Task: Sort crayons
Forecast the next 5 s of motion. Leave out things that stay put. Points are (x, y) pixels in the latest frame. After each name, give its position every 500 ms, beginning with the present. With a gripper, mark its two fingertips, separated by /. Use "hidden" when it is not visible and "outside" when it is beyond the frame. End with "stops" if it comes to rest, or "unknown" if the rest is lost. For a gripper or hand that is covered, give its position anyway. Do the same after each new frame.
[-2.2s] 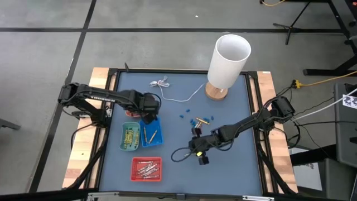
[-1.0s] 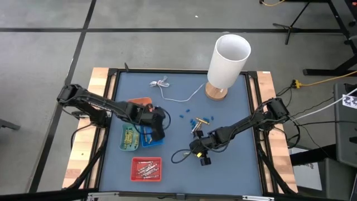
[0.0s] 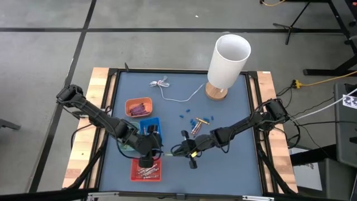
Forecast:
yellow crayon: (171, 155) (168, 153) (166, 150) (166, 149) (165, 149) hidden hidden hidden hidden hidden hidden
robot's left gripper: (164, 148)/(163, 153) (165, 150)/(164, 155) (169, 150)/(168, 155) (169, 150)/(169, 153) (169, 151)/(169, 152) (157, 152)/(156, 153) (128, 138)/(128, 139) (131, 134)/(132, 135) (133, 131)/(135, 135) (139, 132)/(141, 136) (139, 132)/(141, 136)
robot's right gripper: (173, 155)/(173, 154) (170, 154)/(170, 154) (168, 150)/(168, 149) (168, 150)/(168, 149) (168, 150)/(168, 149) (171, 153)/(170, 148) (177, 153)/(176, 148) (177, 153)/(176, 148) (189, 146)/(187, 141) (200, 125)/(201, 121) (202, 122)/(203, 118)

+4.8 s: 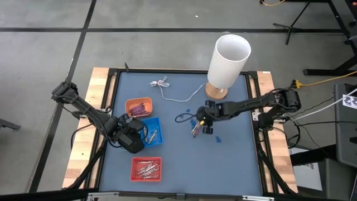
orange crayon: hidden hidden hidden hidden hidden (189, 119) (171, 118) (159, 128) (155, 130) (153, 132) (155, 133)
robot's left gripper: (139, 132)/(141, 136) (139, 132)/(141, 136) (140, 132)/(142, 136) (143, 132)/(145, 136) (153, 131)/(154, 135) (154, 132)/(156, 136) stops
robot's right gripper: (201, 121)/(202, 117) (203, 123)/(203, 119) (204, 125)/(204, 121) (205, 124)/(205, 123) (203, 122)/(203, 122) (193, 120)/(193, 119) (174, 121)/(174, 120) (161, 129)/(161, 128) (154, 131)/(155, 130) (154, 133)/(155, 128) (167, 138)/(167, 134)

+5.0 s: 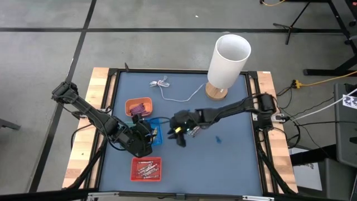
purple crayon: (196, 130) (196, 130) (196, 130) (196, 130) (196, 130) (192, 131) (181, 129) (170, 127) (160, 125) stops
robot's left gripper: (156, 131)/(157, 136) (156, 131)/(157, 136) (156, 131)/(157, 136) (156, 131)/(157, 136) (156, 131)/(157, 136) (156, 131)/(157, 136) (156, 132)/(157, 136) (156, 131)/(157, 135) (158, 126)/(159, 130) (162, 123)/(164, 127) (162, 125)/(164, 129)
robot's right gripper: (167, 138)/(167, 134) (197, 133)/(196, 129) (200, 133)/(199, 128) (202, 130)/(201, 126) (202, 129)/(202, 129) (198, 133)/(198, 132) (178, 133)/(177, 133) (163, 127)/(163, 126) (162, 126)/(162, 125) stops

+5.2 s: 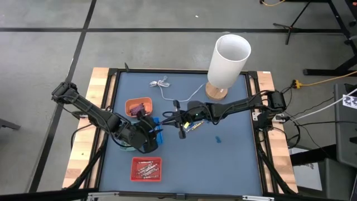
robot's left gripper: (162, 126)/(163, 130) (161, 124)/(163, 128) (163, 123)/(165, 127) (164, 125)/(164, 125) (162, 121)/(162, 121) (142, 105)/(143, 106) (138, 101)/(139, 103) (139, 100)/(141, 103) stops
robot's right gripper: (162, 123)/(162, 123) (163, 125)/(163, 125) (163, 125)/(163, 125) (163, 125)/(163, 125) (166, 127)/(165, 122) (178, 131)/(177, 126) (185, 132)/(183, 127) (193, 127)/(192, 122) (202, 125)/(201, 120) (203, 127)/(201, 122) (202, 127)/(202, 126)

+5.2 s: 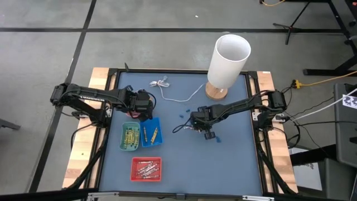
orange crayon: (196, 126) (186, 129) (167, 128) (155, 130) (153, 136) (152, 139) stops
robot's right gripper: (202, 127)/(202, 126) (198, 128)/(198, 128) (168, 128)/(168, 127) (157, 133)/(157, 132) (157, 135)/(156, 131) (161, 136)/(161, 131) (182, 132)/(182, 127) (186, 130)/(185, 125) (187, 128)/(187, 126) (187, 128)/(187, 127) (180, 128)/(180, 128)

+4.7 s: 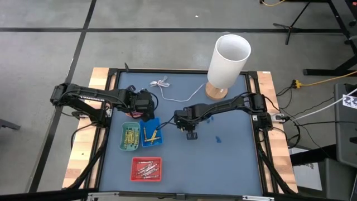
white crayon: hidden hidden (161, 139) (156, 150) (152, 160) (148, 169) stops
robot's left gripper: (145, 100)/(147, 103) (145, 114)/(146, 118) (141, 134)/(142, 138) (138, 138)/(139, 142) (138, 138)/(139, 142) (138, 138)/(139, 142) (141, 133)/(143, 137) (160, 127)/(161, 132) (157, 105)/(156, 109) (133, 92)/(133, 96) (129, 91)/(129, 95)
robot's right gripper: (187, 128)/(187, 127) (174, 128)/(174, 127) (160, 141)/(159, 140) (149, 165)/(149, 164) (148, 167)/(148, 166) (149, 168)/(148, 165) (150, 169)/(149, 164) (165, 162)/(163, 157) (199, 136)/(198, 130) (236, 113)/(235, 107) (245, 109)/(244, 103)

